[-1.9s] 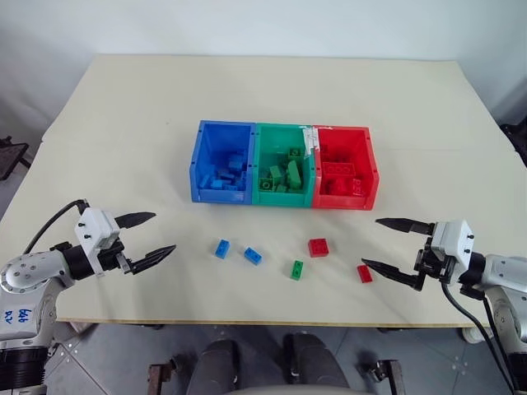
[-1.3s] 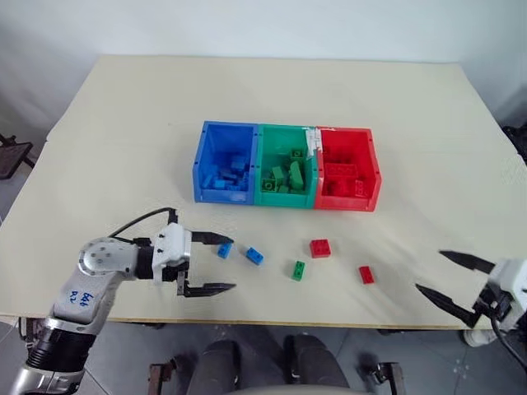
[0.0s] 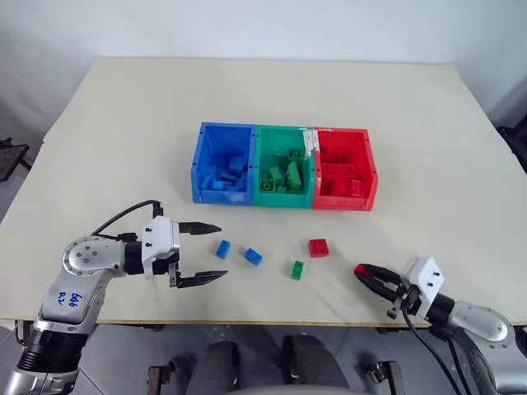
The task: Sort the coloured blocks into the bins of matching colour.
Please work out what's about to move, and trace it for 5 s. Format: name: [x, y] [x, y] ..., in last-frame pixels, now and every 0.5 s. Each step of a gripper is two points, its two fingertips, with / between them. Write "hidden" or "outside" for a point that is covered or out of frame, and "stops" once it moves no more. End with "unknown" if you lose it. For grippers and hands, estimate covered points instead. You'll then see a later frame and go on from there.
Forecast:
small red block: [361, 271] [360, 151] [348, 158] [334, 157] [338, 158] [341, 158] [339, 157] hidden hidden hidden hidden
large square red block: [318, 248] [316, 247] [322, 250] [314, 246] [317, 247] [318, 248] [349, 177] [353, 153] [340, 159] stops
left gripper: [222, 230]/[228, 272] [194, 205]/[215, 239] [201, 208]/[219, 246] [222, 222]/[229, 263] [213, 233]/[220, 273] [208, 235]/[217, 275] [220, 204]/[236, 241] [221, 197]/[237, 236] [217, 213]/[226, 255] [211, 227]/[217, 269] [201, 234]/[210, 275]
right gripper: [360, 264]/[354, 273] [365, 146]/[355, 153] [379, 177]/[358, 204] [410, 232]/[392, 267] [349, 231]/[346, 267] [323, 237]/[320, 259] [353, 173]/[343, 187] [375, 159]/[359, 184] [401, 211]/[385, 245] [353, 232]/[347, 270] [298, 250]/[297, 280]

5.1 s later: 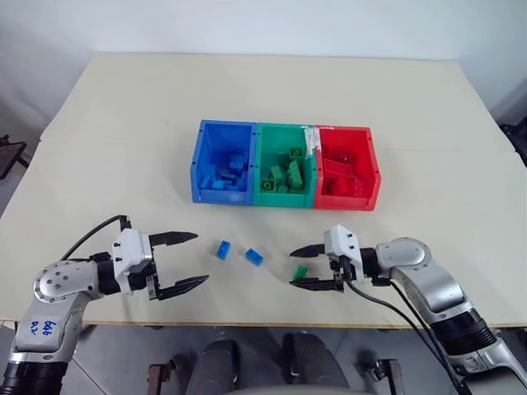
green block: [300, 273] [302, 229] [286, 192] [282, 179] [283, 179] [286, 179] [288, 179] [290, 179] stops
blue block: [254, 257] [250, 256] [251, 258] [253, 258] [254, 258] [251, 243] [247, 224] [243, 205] [205, 169] [234, 151] [243, 157]
left gripper: [198, 235]/[209, 276] [200, 225]/[213, 264] [188, 211]/[209, 245] [174, 209]/[195, 243] [156, 218]/[169, 255] [189, 223]/[195, 254] [215, 211]/[220, 232] [241, 199]/[245, 211] [202, 166]/[211, 173] [207, 156]/[219, 169] [161, 185]/[181, 211]
right gripper: [289, 254]/[289, 282] [295, 220]/[291, 238] [287, 159]/[273, 181] [317, 164]/[301, 198] [387, 235]/[377, 278] [383, 237]/[373, 281] [376, 228]/[364, 271] [370, 218]/[355, 262] [374, 194]/[353, 235] [373, 196]/[353, 235] [374, 208]/[357, 248]

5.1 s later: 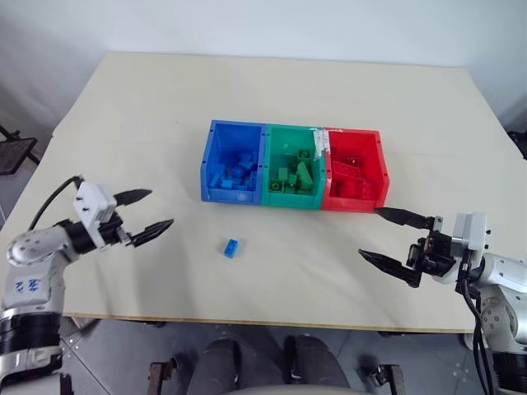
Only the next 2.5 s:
blue block: [231, 248] [231, 249] [231, 249] [235, 214] [240, 171] [247, 152]
left gripper: [152, 191]/[174, 220] [179, 216]/[193, 252] [230, 233]/[243, 259] [231, 198]/[245, 217] [232, 153]/[250, 169] [198, 167]/[217, 190]
right gripper: [374, 210]/[358, 250] [365, 224]/[357, 267] [363, 223]/[353, 266] [372, 210]/[356, 250] [383, 194]/[359, 231] [385, 197]/[363, 235]

